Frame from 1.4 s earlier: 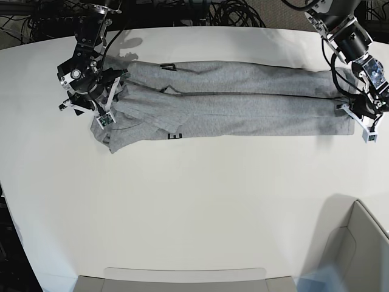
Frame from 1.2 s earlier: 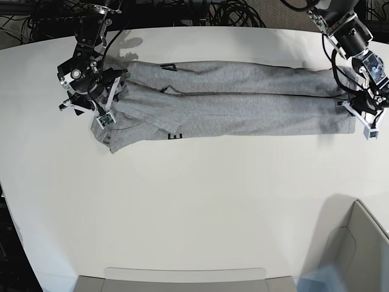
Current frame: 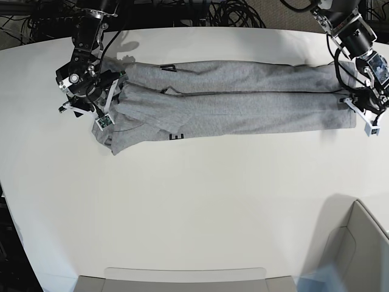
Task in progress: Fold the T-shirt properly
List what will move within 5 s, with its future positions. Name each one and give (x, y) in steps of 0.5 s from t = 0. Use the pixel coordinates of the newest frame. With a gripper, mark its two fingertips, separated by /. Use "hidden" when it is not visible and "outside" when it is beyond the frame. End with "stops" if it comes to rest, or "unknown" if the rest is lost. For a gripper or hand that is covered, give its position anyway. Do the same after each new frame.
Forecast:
grey T-shirt: (217, 100) (219, 98) (221, 96) (223, 95) (225, 95) (226, 95) (226, 95) (227, 95) (228, 96) (227, 98) (227, 101)
robot's left gripper: (335, 88)/(333, 88) (356, 93)/(355, 93) (369, 103)/(368, 103) (361, 82)/(360, 81) (360, 71)/(350, 68) (367, 80)/(353, 78) (371, 73)/(354, 70) (367, 68)/(351, 65) (341, 68)/(328, 66) (301, 108)/(301, 108) (359, 95)/(358, 95)
robot's right gripper: (102, 96)/(85, 102) (103, 99)/(86, 106) (105, 103)/(88, 109) (105, 103)/(89, 110) (110, 110)/(94, 116) (111, 110)/(95, 117) (114, 113)/(98, 119) stops

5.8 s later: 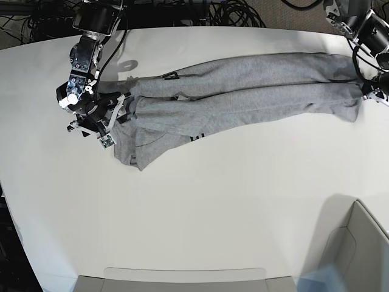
grey T-shirt: (227, 100) (229, 99) (230, 96) (230, 96) (231, 97) (216, 106) (221, 108) (226, 109) (231, 104) (234, 98) (234, 98)
robot's left gripper: (365, 95)/(364, 96) (371, 93)/(370, 93) (373, 75)/(361, 75) (359, 78)/(347, 78) (343, 69)/(332, 69) (306, 108)/(301, 109) (325, 109)/(324, 110) (357, 99)/(355, 99) (364, 89)/(363, 90) (360, 93)/(359, 93) (368, 86)/(367, 86)

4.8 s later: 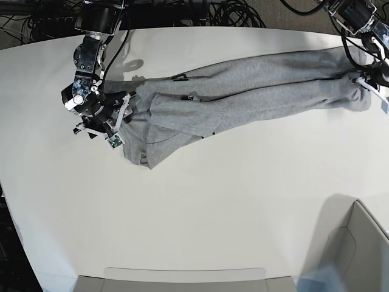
grey T-shirt: (234, 98) (234, 97) (234, 97) (234, 96) (234, 97) (230, 99) (228, 102) (238, 103) (243, 101) (229, 101) (219, 102)
robot's left gripper: (359, 85)/(358, 85) (365, 79)/(356, 77) (361, 79)/(351, 78) (379, 76)/(362, 77) (369, 71)/(354, 74) (328, 92)/(317, 91) (341, 90)/(339, 90) (369, 98)/(367, 99) (382, 91)/(380, 91) (345, 100)/(342, 100) (293, 99)/(290, 98)
robot's right gripper: (119, 115)/(103, 122) (119, 115)/(103, 122) (119, 114)/(104, 121) (119, 114)/(104, 121) (119, 114)/(104, 121) (119, 114)/(104, 121) (119, 114)/(104, 121) (124, 115)/(108, 121) stops

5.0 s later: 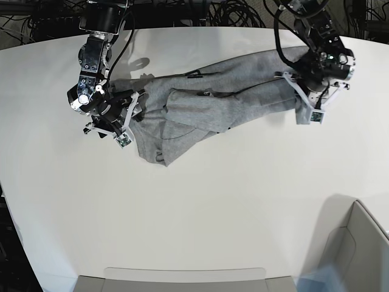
robot's left gripper: (293, 99)/(290, 98) (267, 99)/(263, 98) (268, 101)/(264, 100) (273, 102)/(258, 100) (249, 102)/(246, 100) (238, 143)/(237, 142) (251, 109)/(250, 108) (210, 117)/(203, 106) (241, 130)/(240, 129) (249, 107)/(249, 107) (213, 101)/(213, 101)

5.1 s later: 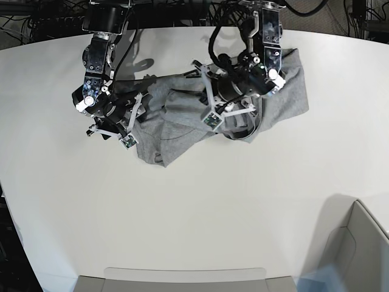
grey T-shirt: (214, 104) (214, 104) (214, 104) (214, 104) (214, 104) (214, 104) (215, 104) (226, 102) (224, 118) (193, 145) (180, 161)
robot's left gripper: (196, 99)/(196, 99) (242, 112)/(242, 112) (245, 109)/(245, 108) (200, 103)/(199, 103) (208, 95)/(207, 95) (207, 90)/(207, 90) (207, 87)/(207, 86) (208, 78)/(207, 78) (208, 83)/(207, 83) (235, 84)/(235, 84) (258, 84)/(258, 84)
robot's right gripper: (132, 115)/(116, 123) (131, 115)/(115, 122) (132, 115)/(116, 123) (132, 116)/(116, 123) (118, 130)/(100, 135) (113, 117)/(102, 117) (143, 124)/(134, 124) (188, 112)/(178, 115) (199, 119)/(197, 120) (129, 167)/(127, 166) (140, 179)/(137, 180)

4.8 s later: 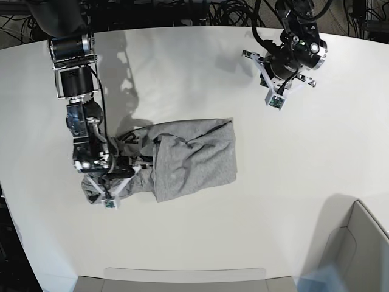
grey T-shirt: (170, 160) (196, 163) (202, 163) (202, 159) (203, 156) (206, 158) (210, 163) (217, 168) (230, 169) (232, 170) (233, 173)
robot's left gripper: (251, 85)/(251, 85) (257, 83)/(257, 83) (256, 83)/(256, 83) (255, 80)/(255, 79) (245, 86)/(244, 85) (188, 104)/(188, 104) (183, 106)/(182, 106) (233, 145)/(232, 145) (247, 176)/(247, 176) (253, 208)/(253, 208) (230, 157)/(230, 157)
robot's right gripper: (118, 177)/(115, 176) (169, 186)/(166, 187) (189, 170)/(181, 179) (239, 157)/(228, 170) (201, 196)/(197, 198) (172, 206)/(171, 207) (167, 201)/(165, 202) (166, 177)/(164, 177) (196, 143)/(195, 144) (181, 159)/(180, 161) (192, 179)/(191, 180)

